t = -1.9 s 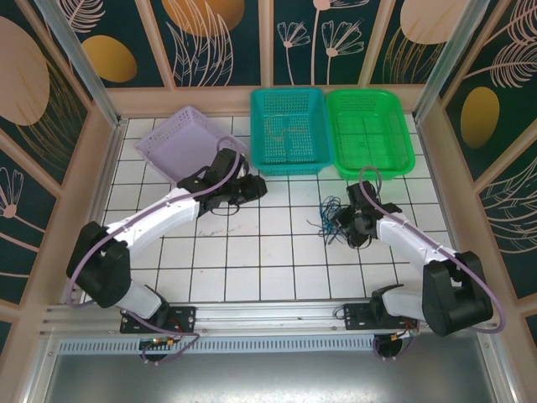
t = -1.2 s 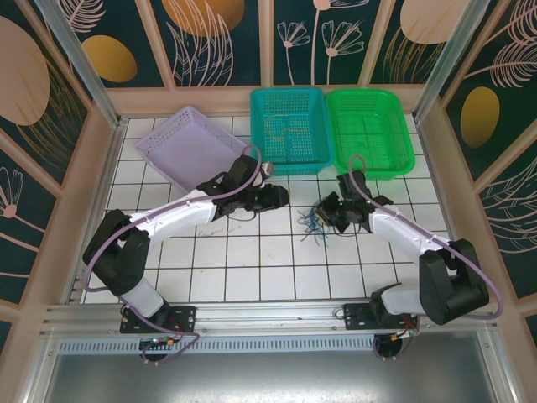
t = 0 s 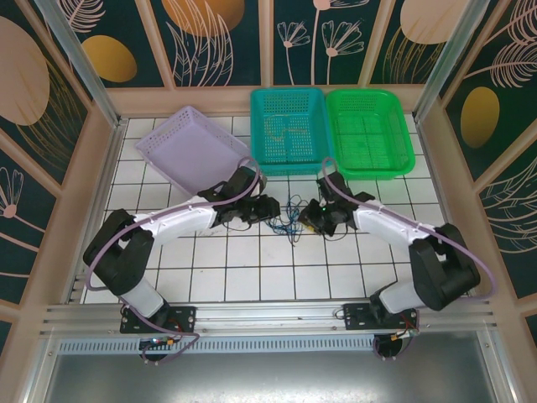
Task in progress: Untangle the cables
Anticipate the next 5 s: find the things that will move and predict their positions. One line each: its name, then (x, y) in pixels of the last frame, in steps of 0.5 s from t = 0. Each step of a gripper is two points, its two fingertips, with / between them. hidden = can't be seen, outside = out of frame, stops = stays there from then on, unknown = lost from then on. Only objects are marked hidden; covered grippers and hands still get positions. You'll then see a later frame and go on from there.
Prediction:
black cable: (294, 217) (295, 217) (297, 217) (299, 217) (303, 201) (321, 158) (351, 122) (343, 123) (340, 123) (357, 112) (364, 127)
blue cable: (288, 221) (289, 221) (291, 221) (292, 222) (285, 222) (272, 218) (269, 216) (264, 214) stops
black cable: (291, 217) (292, 217) (294, 216) (293, 215) (285, 213) (275, 207) (274, 203) (269, 205) stops
blue cable: (286, 222) (287, 222) (289, 222) (290, 222) (282, 221) (269, 216) (265, 215) (260, 212) stops
black cable: (289, 220) (290, 220) (292, 220) (291, 219) (284, 217) (271, 211) (269, 208) (264, 208) stops
robot's left gripper: (272, 213)/(278, 211) (276, 223)/(285, 223) (277, 220)/(293, 222) (285, 220)/(300, 224) (280, 216)/(280, 216) (270, 215)/(270, 215) (266, 213)/(266, 213) (253, 190)/(271, 187) (252, 157)/(269, 146) (265, 153)/(279, 140) (259, 161)/(273, 149)
robot's right gripper: (301, 221)/(307, 225) (298, 234)/(302, 236) (301, 228)/(301, 228) (303, 229)/(303, 229) (310, 190)/(310, 191) (336, 146)/(337, 146) (360, 104)/(361, 105) (356, 98)/(357, 98) (356, 106)/(357, 106) (384, 88)/(384, 88) (389, 107)/(389, 107)

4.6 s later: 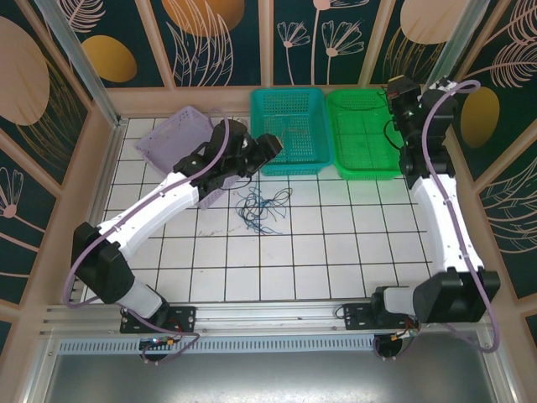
black cable: (367, 102) (362, 136) (365, 149) stops
blue cable: (261, 212) (261, 212) (261, 212) (261, 212) (261, 212) (262, 213) (269, 210) (290, 194) (319, 172) (359, 143) (355, 129)
blue cable: (257, 211) (257, 211) (257, 211) (257, 211) (257, 211) (257, 213) (255, 214) (249, 212) stops
robot's left gripper: (263, 158)/(278, 146) (258, 164)/(272, 152) (257, 171)/(271, 159) (241, 215)/(255, 204) (242, 226)/(253, 220) (246, 209)/(262, 203) (252, 216)/(260, 214) (246, 217)/(253, 216) (244, 219)/(251, 217) (244, 219)/(251, 218) (239, 215)/(256, 212)
robot's right gripper: (395, 79)/(395, 80) (372, 131)/(371, 136) (381, 105)/(381, 127) (329, 167)/(338, 182) (284, 214)/(296, 221) (283, 214)/(283, 214) (291, 200)/(292, 200) (339, 174)/(340, 174) (382, 143)/(382, 143) (410, 113)/(410, 113) (397, 95)/(397, 95)

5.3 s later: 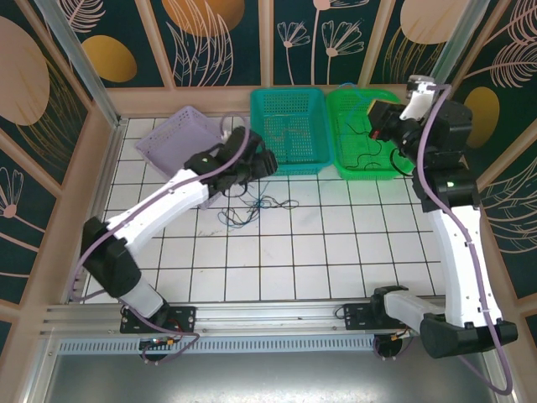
blue cable: (345, 123) (317, 142) (305, 151) (302, 157) (303, 160) (303, 161) (301, 162) (300, 157) (301, 151) (300, 151) (294, 145)
robot's left gripper: (249, 170)/(269, 163) (272, 133)/(286, 129) (292, 136)/(305, 133) (285, 122)/(300, 114) (281, 130)/(296, 121) (286, 126)/(294, 120) (286, 111)/(286, 111) (290, 98)/(290, 98) (292, 92)/(292, 92) (294, 92)/(294, 92) (291, 81)/(291, 81)
robot's right gripper: (374, 102)/(374, 102) (338, 115)/(338, 115) (326, 116)/(326, 116) (322, 132)/(322, 132) (320, 129)/(320, 129) (317, 132)/(317, 132) (309, 139)/(309, 139) (303, 161)/(329, 142) (324, 138)/(331, 151) (283, 154)/(308, 145) (292, 143)/(292, 143)

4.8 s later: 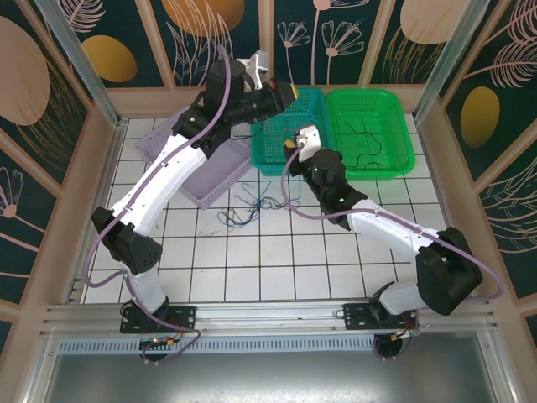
blue cable: (300, 151) (286, 135) (294, 160) (295, 159) (293, 147) (295, 145) (292, 137) (264, 111) (193, 107) (194, 159) (186, 159)
robot's left gripper: (294, 91)/(294, 91) (269, 55)/(269, 55) (242, 74)/(258, 66) (258, 129)/(267, 120) (288, 130)/(300, 128) (301, 123)/(313, 126) (302, 120)/(302, 120) (260, 76)/(260, 76) (187, 46)/(187, 46) (184, 147)/(189, 144) (162, 121)/(178, 106)
robot's right gripper: (289, 141)/(297, 138) (292, 162)/(292, 162) (293, 154)/(293, 154) (301, 135)/(302, 135) (298, 103)/(299, 104) (297, 108)/(297, 109) (297, 104)/(302, 110) (318, 78)/(330, 90) (317, 98)/(328, 109) (311, 111)/(322, 121) (311, 166)/(323, 174)

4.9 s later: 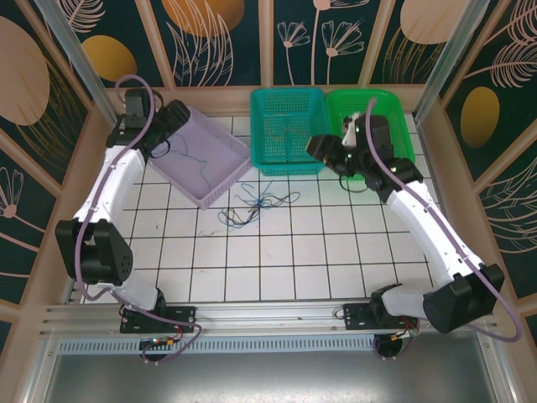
black cable: (265, 205) (265, 205) (265, 205) (265, 205) (265, 205) (267, 203) (270, 199) (294, 190) (323, 179) (334, 180) (334, 184)
blue cable: (247, 207) (247, 207) (247, 207) (248, 206) (248, 206) (250, 205) (254, 204) (266, 203) (281, 204) (294, 208) (301, 210)
black cable: (253, 211) (253, 211) (253, 211) (253, 210) (253, 209) (255, 208) (257, 206) (272, 204) (295, 204) (312, 209) (319, 213)
robot's left gripper: (165, 127)/(181, 112) (232, 182)/(240, 176) (252, 211)/(265, 206) (250, 214)/(263, 210) (250, 218)/(262, 214) (247, 220)/(261, 216) (245, 223)/(257, 219) (245, 219)/(245, 219) (242, 220)/(242, 220) (243, 210)/(243, 210) (258, 194)/(268, 190)
robot's right gripper: (309, 146)/(321, 154) (283, 203)/(291, 213) (282, 205)/(286, 212) (281, 197)/(284, 205) (278, 192)/(282, 199) (279, 190)/(281, 194) (283, 195)/(283, 195) (325, 167)/(326, 167) (365, 154)/(366, 154) (368, 144)/(368, 144) (363, 158)/(363, 158)

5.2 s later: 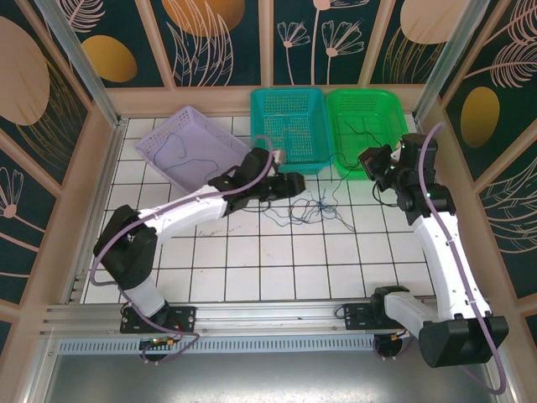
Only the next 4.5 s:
black cable: (334, 185) (329, 172) (333, 151) (337, 130) (350, 93) (354, 87) (358, 94) (366, 110) (364, 130) (362, 139)
robot's left gripper: (290, 188)/(303, 184) (321, 181)/(338, 188) (328, 170)/(342, 177) (314, 197)/(323, 202) (305, 205)/(316, 210) (302, 189)/(320, 196) (294, 173)/(315, 178) (283, 169)/(305, 173) (280, 173)/(302, 176) (268, 182)/(288, 180)
robot's right gripper: (361, 156)/(361, 156) (347, 140)/(347, 140) (337, 129)/(337, 130) (355, 69)/(355, 69) (378, 18)/(378, 18) (386, 9)/(386, 9) (388, 25)/(388, 25) (399, 67)/(399, 67) (377, 102)/(379, 108) (375, 89)/(382, 108)

